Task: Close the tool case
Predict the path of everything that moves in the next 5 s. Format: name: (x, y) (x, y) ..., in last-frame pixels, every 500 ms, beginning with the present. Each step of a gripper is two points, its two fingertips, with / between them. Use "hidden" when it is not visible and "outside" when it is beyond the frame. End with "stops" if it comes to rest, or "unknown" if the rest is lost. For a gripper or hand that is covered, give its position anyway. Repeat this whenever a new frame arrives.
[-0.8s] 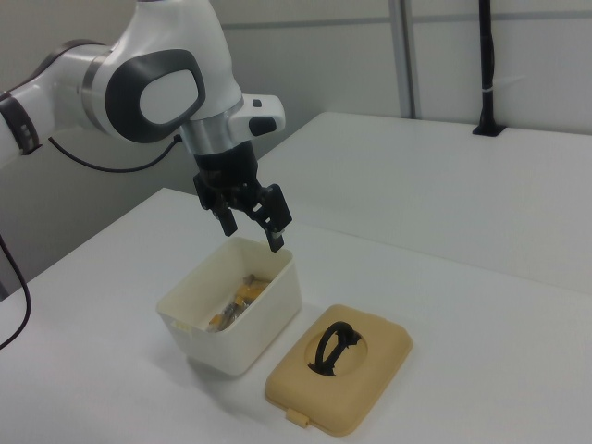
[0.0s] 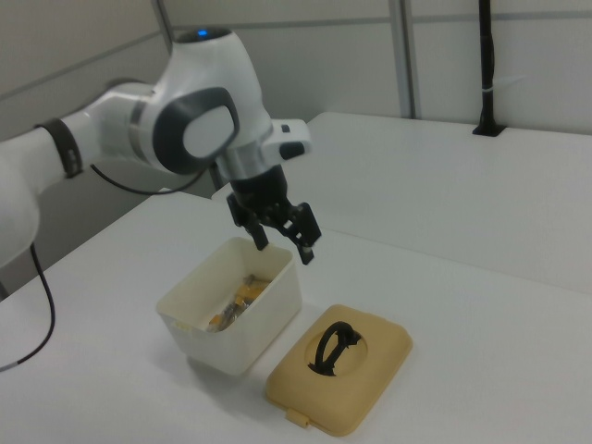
tan lid with black handle: (339, 369) (339, 369) (339, 369) (339, 369) (341, 370) (340, 351) (337, 319) (308, 306) (271, 298) (234, 290) (224, 288)
gripper: (307, 260)/(265, 248) (320, 306)/(279, 292) (341, 335)/(301, 319) (345, 349)/(315, 337) (334, 347)/(326, 344) (340, 329)/(336, 327) (340, 293)/(334, 291) (268, 257)/(264, 255) (218, 248)/(215, 247) (210, 263)/(206, 262) (216, 257)/(213, 256)

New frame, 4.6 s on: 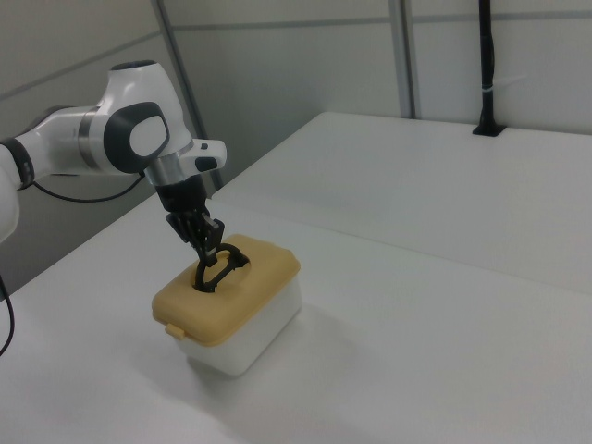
gripper: (212, 264)/(209, 263) (213, 259)/(210, 257) (216, 261)/(204, 258) (229, 248)/(200, 239) (245, 241)/(210, 229) (256, 252)/(214, 240) (255, 262)/(212, 247) (255, 263)/(214, 247) (269, 266)/(228, 248) stops

